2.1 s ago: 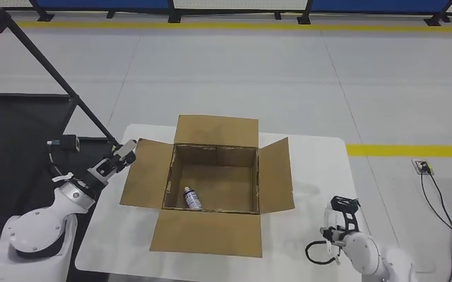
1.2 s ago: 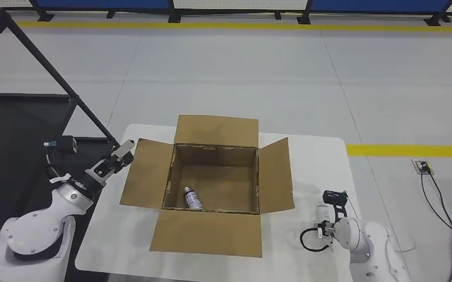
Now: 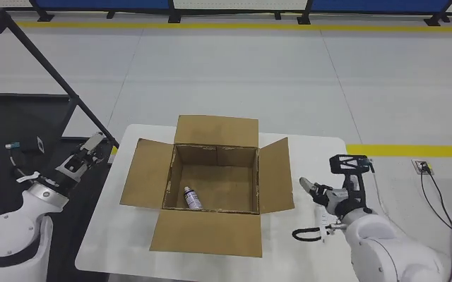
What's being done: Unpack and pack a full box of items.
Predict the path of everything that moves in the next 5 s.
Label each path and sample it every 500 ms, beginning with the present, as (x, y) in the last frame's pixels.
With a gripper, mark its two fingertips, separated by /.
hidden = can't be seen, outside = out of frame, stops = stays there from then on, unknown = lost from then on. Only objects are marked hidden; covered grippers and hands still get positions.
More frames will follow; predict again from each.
blue spray can: (193, 199) (193, 199) (193, 199) (193, 199) (193, 199) (193, 199) (194, 199) (195, 199) (205, 194) hidden hidden
robot's left gripper: (99, 147)/(100, 133) (99, 167)/(104, 155) (102, 166)/(109, 151) (105, 171)/(117, 156) (109, 175)/(125, 160) (111, 174)/(128, 159) (111, 171)/(126, 156) (108, 170)/(123, 155) (109, 169)/(124, 154) stops
robot's right gripper: (298, 180)/(349, 180) (206, 167)/(251, 146) (180, 180)/(220, 155) (174, 189)/(212, 167) (174, 201)/(210, 182) (176, 213)/(211, 195) (178, 213)/(213, 196) (188, 209)/(211, 199) (201, 199)/(210, 195) (218, 193)/(232, 189) (212, 192)/(239, 186)

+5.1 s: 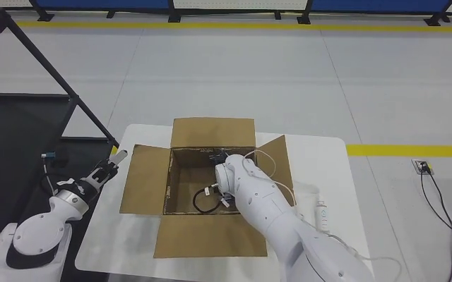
blue spray can: hidden (220, 185) (211, 175) (199, 165) (208, 159) (222, 154) (238, 150) (321, 183) (341, 198) (341, 205) (340, 209)
robot's left gripper: (110, 166)/(126, 151) (108, 166)/(125, 152) (112, 165)/(130, 151) (116, 163)/(134, 151) (117, 164)/(136, 153) (122, 164)/(142, 154) (130, 167)/(150, 159) (146, 168)/(168, 163) (151, 167)/(174, 163) stops
robot's right gripper: (213, 193)/(238, 186) (215, 196)/(229, 192) (207, 183)/(217, 180) (195, 172)/(205, 168) (190, 164)/(200, 160) (218, 159)/(230, 157) (220, 158)/(232, 156) (320, 181)/(331, 185) (332, 206)/(343, 211) (333, 207)/(344, 211) (333, 212)/(344, 216)

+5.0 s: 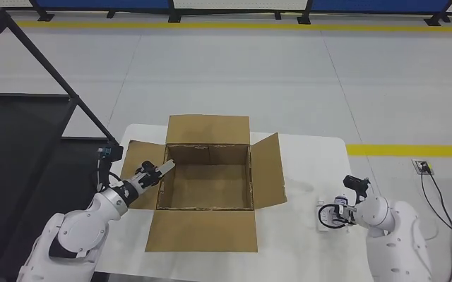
robot's left gripper: (151, 167)/(175, 162) (151, 166)/(174, 162) (151, 166)/(174, 162) (151, 168)/(175, 164) (145, 160)/(165, 156) (104, 167)/(107, 156) (100, 212)/(104, 195) (125, 206)/(137, 190) (130, 192)/(137, 175) (115, 192)/(120, 176) (87, 171)/(76, 154)
robot's right gripper: (333, 212)/(344, 216) (331, 211)/(346, 217) (330, 210)/(349, 219) (330, 206)/(354, 218) (324, 183)/(351, 201) (297, 180)/(316, 179) (289, 170)/(308, 168) (294, 172)/(313, 171) (296, 178)/(317, 177) (299, 181)/(323, 182) (315, 197)/(349, 203)

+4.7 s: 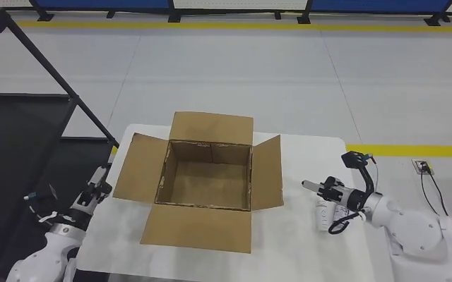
blue spray can: (342, 213) (342, 213) (342, 213) (342, 213) (342, 210) (345, 173) (278, 157) (230, 153) (203, 158) (188, 162) (195, 178)
robot's left gripper: (103, 184)/(102, 167) (93, 169)/(85, 153) (93, 169)/(85, 153) (93, 169)/(85, 153) (93, 169)/(85, 153) (93, 169)/(85, 153) (101, 173)/(97, 160) (102, 176)/(95, 164) (100, 177)/(91, 166) (98, 176)/(91, 164) (91, 177)/(81, 164)
robot's right gripper: (302, 183)/(327, 183) (317, 200)/(352, 208) (327, 202)/(361, 213) (331, 208)/(357, 216) (336, 210)/(348, 213) (340, 171)/(351, 175) (274, 157)/(286, 155) (204, 158)/(217, 156) (185, 162)/(198, 160) (181, 162)/(193, 162) (190, 176)/(202, 178)

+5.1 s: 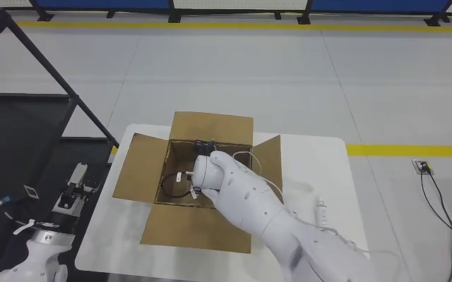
blue spray can: (198, 183) (201, 188) (201, 188) (201, 188) (202, 189) hidden (207, 189) stops
robot's left gripper: (91, 177)/(82, 164) (89, 178)/(79, 165) (89, 178)/(79, 165) (90, 175)/(81, 161) (91, 175)/(82, 162) (97, 173)/(91, 159) (103, 168)/(99, 154) (120, 163)/(119, 149) (126, 161)/(128, 147) (126, 163)/(128, 149) (128, 164)/(131, 150)
robot's right gripper: (192, 179)/(203, 181) (193, 184)/(204, 186) (193, 184)/(204, 186) (188, 183)/(210, 187) (179, 179)/(216, 186) (159, 159)/(201, 163) (203, 145)/(250, 156) (317, 180)/(355, 204) (320, 198)/(358, 219) (305, 214)/(348, 218) (310, 219)/(337, 220)

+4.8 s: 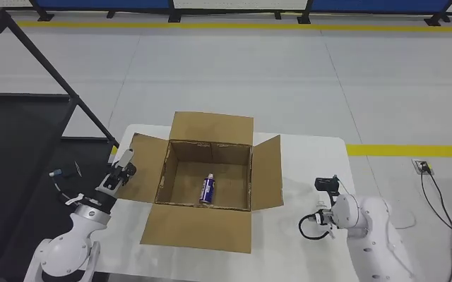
white spray bottle: (322, 215) (325, 203) (327, 191) (305, 166) (268, 139) hidden (222, 189) (221, 192) hidden (220, 192) (227, 191)
robot's left gripper: (128, 164)/(131, 150) (127, 165)/(131, 151) (122, 166)/(125, 152) (112, 167)/(110, 152) (87, 171)/(77, 156) (87, 173)/(77, 158) (90, 172)/(80, 158) (90, 172)/(80, 157) (98, 180)/(101, 163) (112, 180)/(120, 167) (127, 177)/(135, 169)
robot's right gripper: (307, 218)/(341, 220) (308, 219)/(335, 221) (316, 213)/(325, 214) (317, 163)/(328, 164) (223, 147)/(234, 144) (212, 182)/(221, 180) (213, 190)/(228, 189) (195, 183)/(233, 178) (182, 165)/(228, 159) (255, 163)/(299, 168) (261, 173)/(290, 176)

